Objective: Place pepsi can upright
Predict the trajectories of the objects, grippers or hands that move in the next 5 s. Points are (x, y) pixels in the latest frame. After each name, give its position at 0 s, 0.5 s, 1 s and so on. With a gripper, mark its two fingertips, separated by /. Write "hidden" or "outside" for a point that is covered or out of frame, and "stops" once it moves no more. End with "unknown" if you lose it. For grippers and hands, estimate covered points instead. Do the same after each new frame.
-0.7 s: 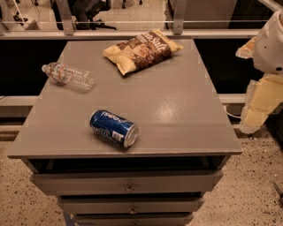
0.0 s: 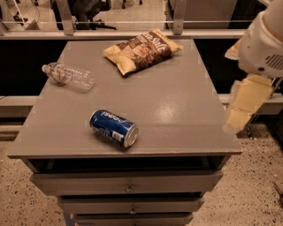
blue Pepsi can: (114, 128) (114, 128) (114, 128) (114, 128) (114, 128) (114, 128) (114, 128) (119, 121) (124, 109) (132, 82) (140, 75)
robot gripper with yellow fingers: (229, 131)/(226, 56) (182, 136)/(188, 62) (134, 142)/(150, 68) (107, 149)/(128, 79) (96, 150)/(118, 88) (93, 148)/(115, 96) (90, 145)/(112, 104) (99, 129)/(113, 108) (101, 113)/(116, 93) (110, 81)/(123, 64) (119, 71)/(130, 54)

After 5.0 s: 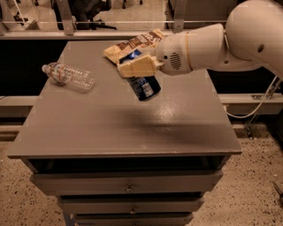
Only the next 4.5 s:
blue Pepsi can: (140, 75) (146, 78) (145, 76) (145, 81) (144, 88) (143, 97) (144, 106) (146, 109) (148, 111) (149, 113)
robot gripper with yellow fingers: (119, 71)/(130, 54) (130, 74)/(138, 54) (130, 74)/(138, 51) (130, 79)/(139, 55) (130, 87)/(138, 62) (130, 97)/(138, 72) (132, 108)/(139, 83) (146, 120)/(152, 79) (159, 132)/(164, 76) (168, 139)/(172, 74)

